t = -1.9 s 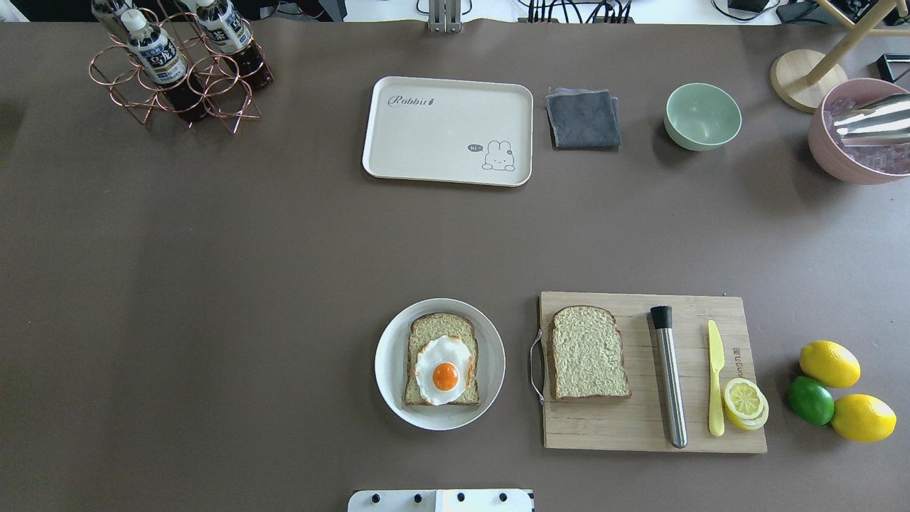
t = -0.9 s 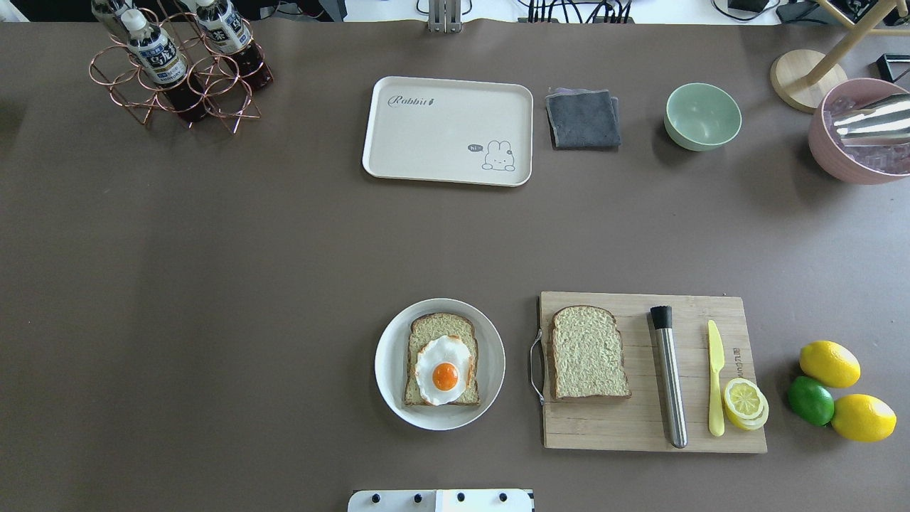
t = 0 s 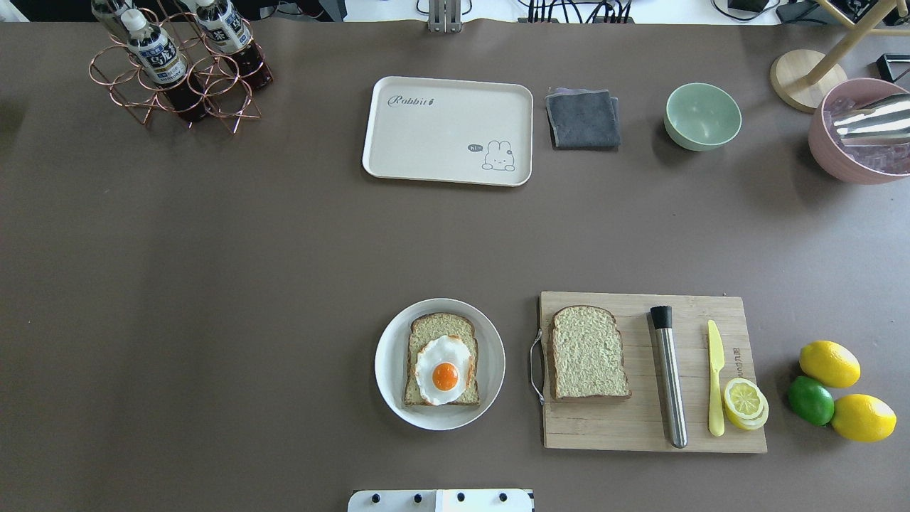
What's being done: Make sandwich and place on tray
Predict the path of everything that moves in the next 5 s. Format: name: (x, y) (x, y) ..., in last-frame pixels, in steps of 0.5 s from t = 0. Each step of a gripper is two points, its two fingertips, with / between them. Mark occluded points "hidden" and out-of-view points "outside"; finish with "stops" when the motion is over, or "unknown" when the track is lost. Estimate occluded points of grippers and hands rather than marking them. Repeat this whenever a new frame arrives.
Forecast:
robot's right gripper: outside outside outside outside outside outside (832, 246)/(881, 243) (684, 279)/(734, 282) (616, 326)/(660, 329) (598, 348)/(635, 350) (600, 352)/(629, 353)

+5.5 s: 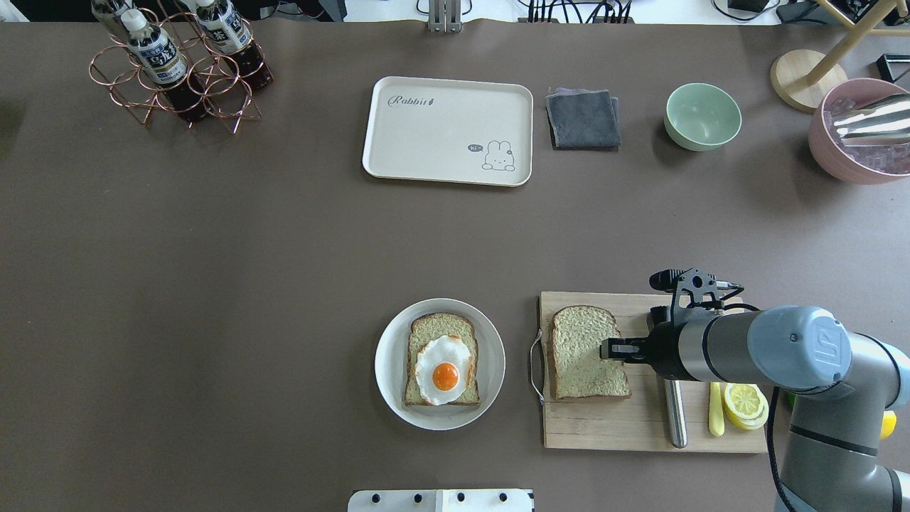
plain bread slice: (589, 353) (587, 346) (585, 340) (583, 330) (554, 303) (483, 345) (438, 376) (435, 368) (431, 359) (431, 356) (438, 361)
robot's right gripper: (598, 351)/(623, 353) (605, 351)/(606, 351) (604, 344)/(605, 345) (614, 310)/(615, 310) (568, 303)/(569, 304) (500, 351)/(501, 352) (464, 375)/(466, 375) (462, 365)/(464, 365) (458, 354)/(460, 355) (461, 356)/(462, 356) (467, 361)/(468, 361)

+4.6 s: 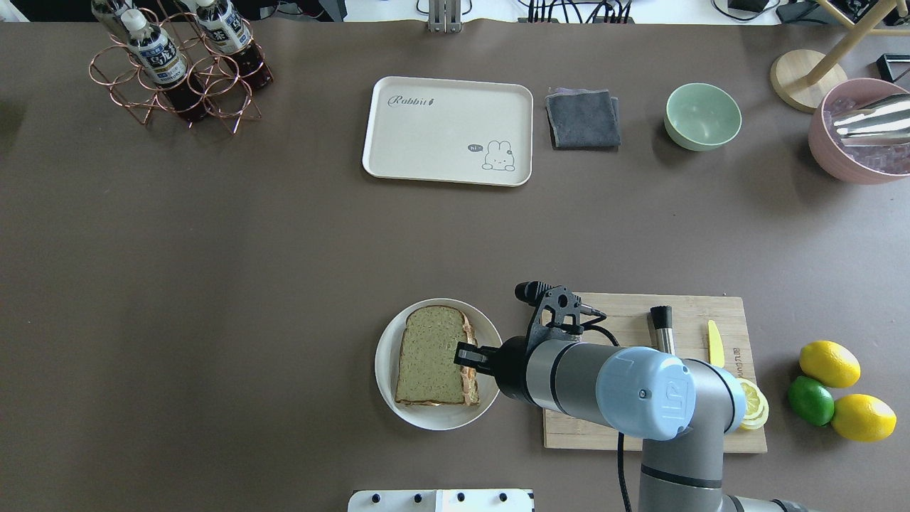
robot's left gripper: outside outside outside outside outside (6, 201)/(48, 203) (140, 229)/(185, 228) (240, 258)/(289, 256) (312, 297)/(364, 298) (316, 309)/(367, 310) (334, 336)/(381, 341)
robot's right gripper: (461, 357)/(462, 357) (467, 362)/(469, 362) (468, 365)/(470, 365) (458, 365)/(484, 369) (477, 317)/(525, 329) (539, 269)/(591, 282) (632, 243)/(687, 248) (784, 248)/(841, 243) outside outside outside

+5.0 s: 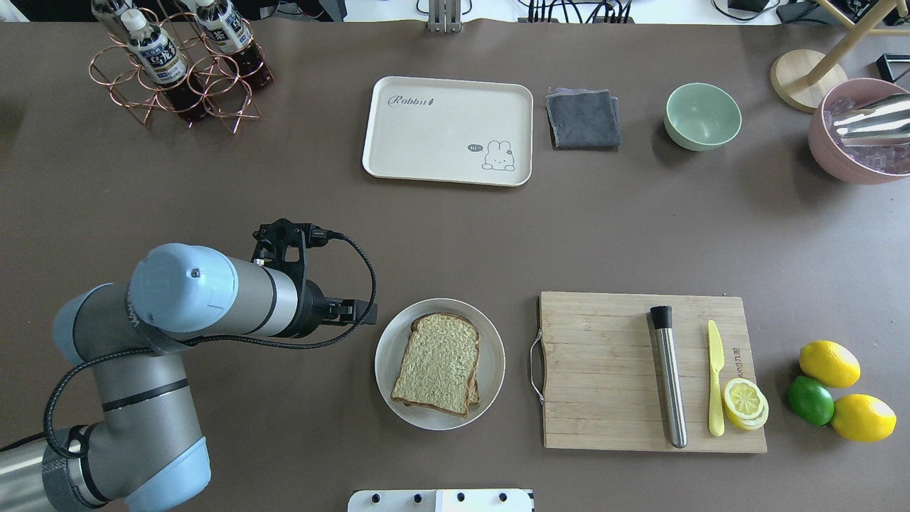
plain bread slice: (437, 364) (437, 364) (437, 364) (437, 364) (437, 364) (434, 349) (430, 314) (425, 278) (433, 229) (445, 175) (457, 121)
round white plate: (439, 364) (439, 364) (439, 364) (439, 364) (439, 364) (437, 348) (432, 311) (426, 275) (433, 226) (444, 173) (455, 121)
brown-crusted bread slice: (442, 361) (442, 361) (442, 361) (442, 361) (442, 361) (439, 346) (433, 312) (427, 278) (434, 230) (445, 177) (456, 125)
robot's left gripper: (332, 334)/(381, 339) (348, 351)/(386, 356) (357, 358)/(387, 362) (364, 364)/(388, 367) (371, 373)/(390, 376) (377, 371)/(379, 371) (370, 348)/(372, 348) (361, 281)/(363, 281) (380, 195)/(382, 195) (401, 143)/(403, 142) (403, 120)/(405, 119)

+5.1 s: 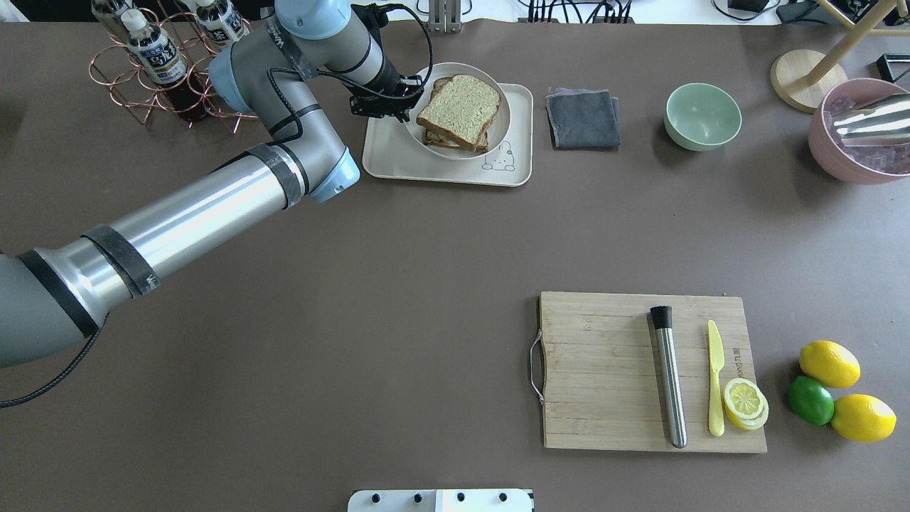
robot's left gripper: (402, 119)/(404, 119) (396, 120)/(414, 115) (364, 116)/(408, 103) (294, 157)/(343, 144) (92, 186)/(147, 190) outside outside outside outside outside outside

